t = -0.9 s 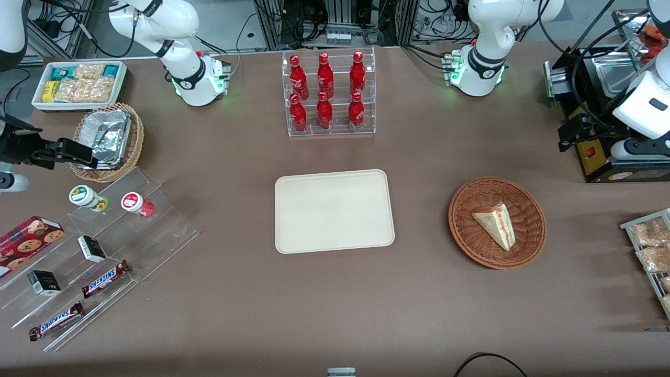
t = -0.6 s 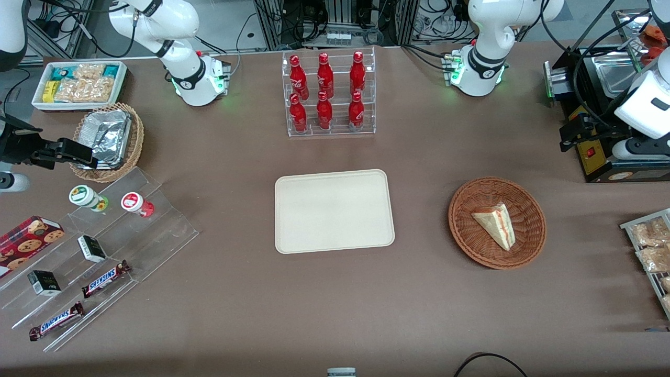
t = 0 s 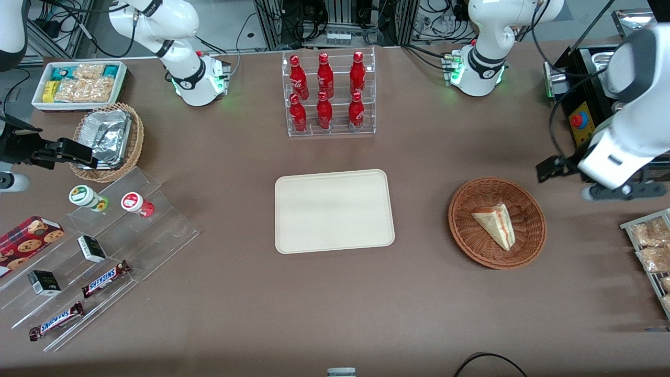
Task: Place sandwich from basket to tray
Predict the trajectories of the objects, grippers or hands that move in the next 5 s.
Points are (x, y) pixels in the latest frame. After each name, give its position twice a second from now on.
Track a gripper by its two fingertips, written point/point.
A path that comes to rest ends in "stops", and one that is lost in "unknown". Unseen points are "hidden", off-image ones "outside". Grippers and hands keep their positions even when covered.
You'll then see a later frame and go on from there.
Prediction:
triangular sandwich: (496, 225) (496, 225) (496, 225) (496, 226) (496, 229) (496, 231) (463, 225) (421, 217) (377, 211) (348, 209) (340, 208)
gripper: (540, 179)/(580, 177) (510, 208)/(541, 199) (493, 225)/(518, 212) (489, 224)/(513, 211) (486, 222)/(508, 210) (493, 223)/(500, 219) (485, 217)/(490, 215) (414, 196)/(420, 195) (365, 193)/(370, 192) (342, 196)/(347, 196) (336, 195)/(340, 195)

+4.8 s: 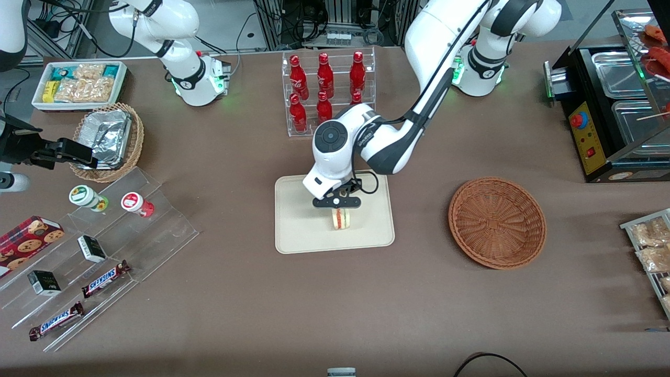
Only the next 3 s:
gripper: (337, 195)/(342, 194) (336, 195)/(341, 195) (325, 194)/(347, 194) (327, 196)/(358, 193) (377, 198)/(412, 189) (453, 194)/(491, 185) (519, 175)/(561, 172)

